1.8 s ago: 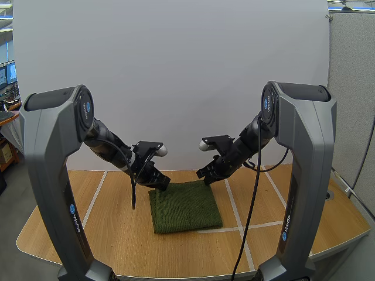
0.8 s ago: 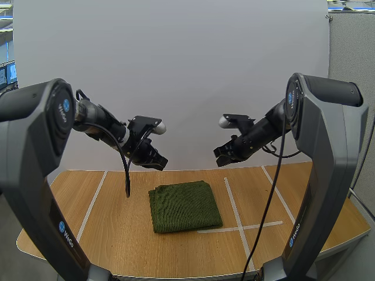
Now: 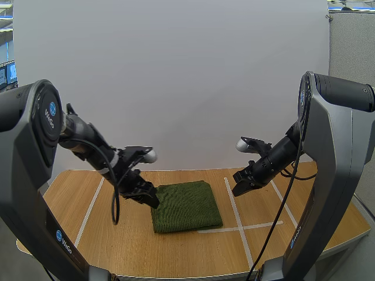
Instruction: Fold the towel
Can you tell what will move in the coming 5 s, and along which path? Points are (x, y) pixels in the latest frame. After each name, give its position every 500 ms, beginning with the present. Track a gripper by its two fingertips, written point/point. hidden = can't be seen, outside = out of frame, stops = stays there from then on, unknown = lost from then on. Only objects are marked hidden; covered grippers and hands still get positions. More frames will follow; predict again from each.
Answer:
green towel: (185, 207) (185, 207) (185, 207) (185, 207) (181, 207) (177, 207) (178, 206) (178, 204) (160, 187) (118, 170) (74, 165)
robot's left gripper: (147, 201)/(158, 205) (136, 204)/(152, 202) (142, 213)/(157, 208) (144, 212)/(158, 207) (144, 210)/(159, 205) (155, 210)/(168, 204) (169, 210)/(182, 205) (173, 210)/(177, 208) (170, 198)/(173, 198) (121, 163)/(126, 164) (74, 161)/(78, 162)
robot's right gripper: (236, 193)/(236, 193) (229, 197)/(229, 197) (223, 193)/(223, 193) (223, 206)/(223, 206) (208, 210)/(208, 210) (207, 210)/(207, 210) (207, 210)/(207, 210) (207, 210)/(207, 210) (213, 196)/(213, 196) (219, 191)/(219, 191) (216, 183)/(216, 183)

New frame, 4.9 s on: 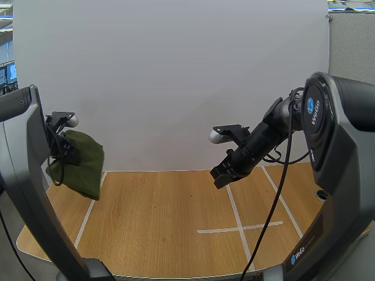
green towel: (77, 163) (63, 171) (65, 177) (73, 183) (71, 179) (73, 184) (72, 185) stops
robot's left gripper: (79, 160)/(83, 161) (57, 167)/(61, 169) (59, 173)/(62, 175) (66, 181)/(69, 182) (65, 177)/(68, 178) (67, 183)/(70, 185) (64, 183)/(72, 187) (48, 160)/(59, 167) (27, 114)/(34, 118) (52, 75)/(52, 75) (118, 89)/(118, 89)
robot's right gripper: (217, 185)/(217, 185) (219, 168)/(219, 168) (225, 162)/(225, 162) (226, 162)/(226, 162) (226, 162)/(226, 162) (226, 162)/(226, 162) (226, 162)/(226, 162) (226, 162)/(226, 162) (223, 158)/(223, 158) (235, 116)/(235, 116) (238, 113)/(238, 113)

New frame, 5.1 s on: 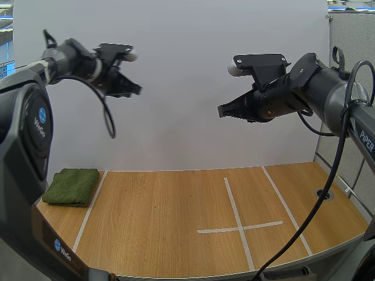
robot's left gripper: (135, 94)/(135, 94) (153, 95)/(153, 95) (113, 77)/(113, 77) (94, 77)/(94, 77) (87, 96)/(87, 96) (102, 131)/(102, 131) (113, 167)/(113, 167) (110, 196)/(110, 196) (115, 207)/(115, 207) (110, 207)/(110, 207) (108, 208)/(108, 208)
robot's right gripper: (240, 114)/(240, 114) (241, 114)/(241, 114) (248, 89)/(248, 89) (275, 39)/(275, 39) (269, 81)/(269, 81) (258, 131)/(258, 131) (254, 170)/(254, 170) (249, 203)/(249, 203) (243, 214)/(243, 214) (236, 216)/(236, 216) (243, 217)/(243, 217)

